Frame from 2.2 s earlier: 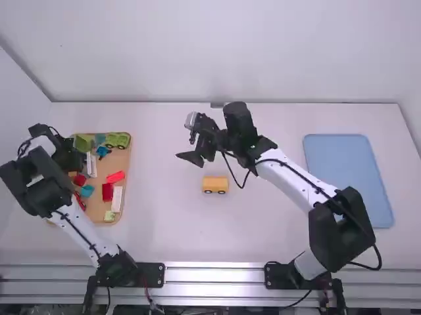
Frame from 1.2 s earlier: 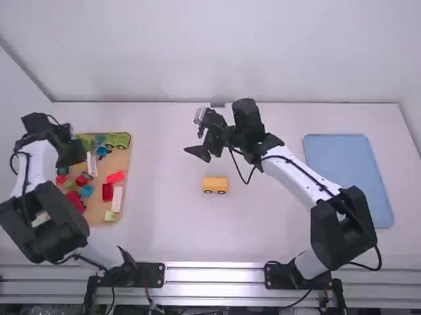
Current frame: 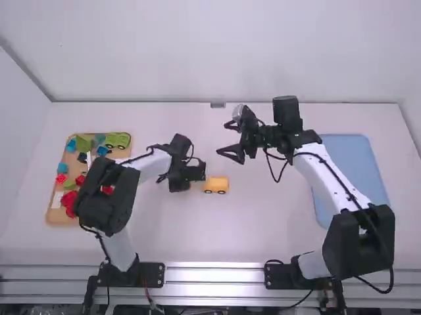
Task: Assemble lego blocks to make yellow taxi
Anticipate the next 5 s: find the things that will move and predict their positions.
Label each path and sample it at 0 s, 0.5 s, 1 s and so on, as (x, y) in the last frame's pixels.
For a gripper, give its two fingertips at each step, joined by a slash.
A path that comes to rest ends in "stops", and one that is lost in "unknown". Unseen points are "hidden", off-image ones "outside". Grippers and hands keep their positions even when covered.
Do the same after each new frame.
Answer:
small yellow lego brick: (184, 186) (184, 188) (184, 188) (184, 188) (184, 188) (184, 188) (184, 188) (188, 183) (199, 179) (203, 179) (205, 180)
robot's left gripper: (185, 183)/(185, 189) (186, 175)/(186, 199) (185, 172)/(186, 195) (172, 173)/(178, 196) (180, 179)/(183, 195) (183, 183)/(184, 194) (183, 184)/(184, 192) (184, 176)/(185, 184) (201, 179)/(201, 187) (202, 175)/(202, 183) (202, 176)/(202, 183)
robot's right gripper: (217, 151)/(224, 126) (217, 149)/(224, 124) (217, 149)/(224, 124) (211, 153)/(218, 127) (206, 156)/(213, 130) (206, 156)/(213, 130) (206, 156)/(214, 130) (224, 161)/(236, 138) (225, 183)/(230, 157) (221, 196)/(225, 173) (216, 200)/(217, 176)

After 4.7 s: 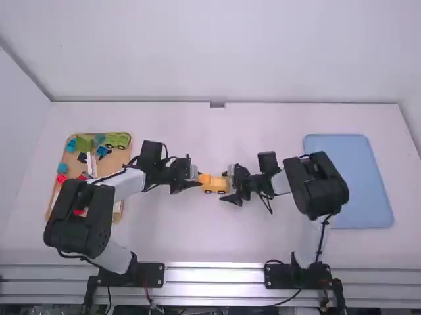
small yellow lego brick: (203, 179) (206, 180) (208, 182) (207, 182) (210, 180) (212, 180) (212, 180) (212, 180) (211, 180) (213, 183) (215, 182)
robot's left gripper: (202, 176)/(202, 183) (205, 177)/(205, 185) (207, 179)/(207, 187) (206, 179)/(207, 187) (210, 176)/(210, 184) (211, 177)/(211, 184) (211, 177)/(211, 184) (211, 177)/(211, 184) (211, 177)/(211, 185) stops
robot's right gripper: (220, 198)/(222, 175) (216, 199)/(218, 175) (215, 196)/(218, 173) (214, 197)/(216, 174) (216, 190)/(218, 174) (216, 194)/(218, 171) (215, 193)/(215, 173) (216, 192)/(215, 178) stops

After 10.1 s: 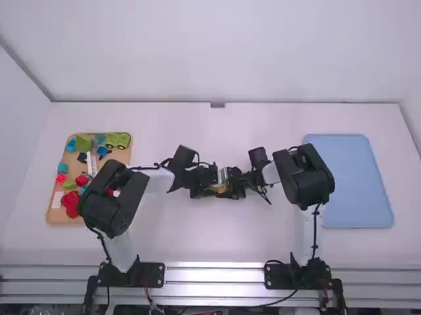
yellow toy car base with wheels: (213, 187) (215, 185) (239, 173) (316, 152) (339, 164) (337, 174) (335, 177) hidden hidden (335, 177) (335, 177)
small yellow lego brick: (214, 184) (215, 182) (239, 169) (317, 148) (342, 160) (341, 171) hidden hidden hidden (339, 175) (339, 175)
robot's left gripper: (217, 181)/(217, 194) (194, 169)/(198, 190) (164, 160)/(180, 175) (158, 161)/(177, 175) (154, 162)/(175, 173) (159, 158)/(180, 168) (154, 141)/(179, 152) (133, 141)/(160, 148) (129, 169)/(146, 170) (136, 184)/(143, 185) (135, 179)/(136, 180)
robot's right gripper: (216, 195)/(214, 181) (216, 195)/(215, 180) (234, 178)/(237, 165) (308, 159)/(323, 151) (337, 167)/(352, 169) (324, 164)/(351, 168) (292, 150)/(322, 144) (283, 145)/(310, 137) (297, 147)/(317, 146) (299, 172)/(306, 173) (299, 184)/(299, 184)

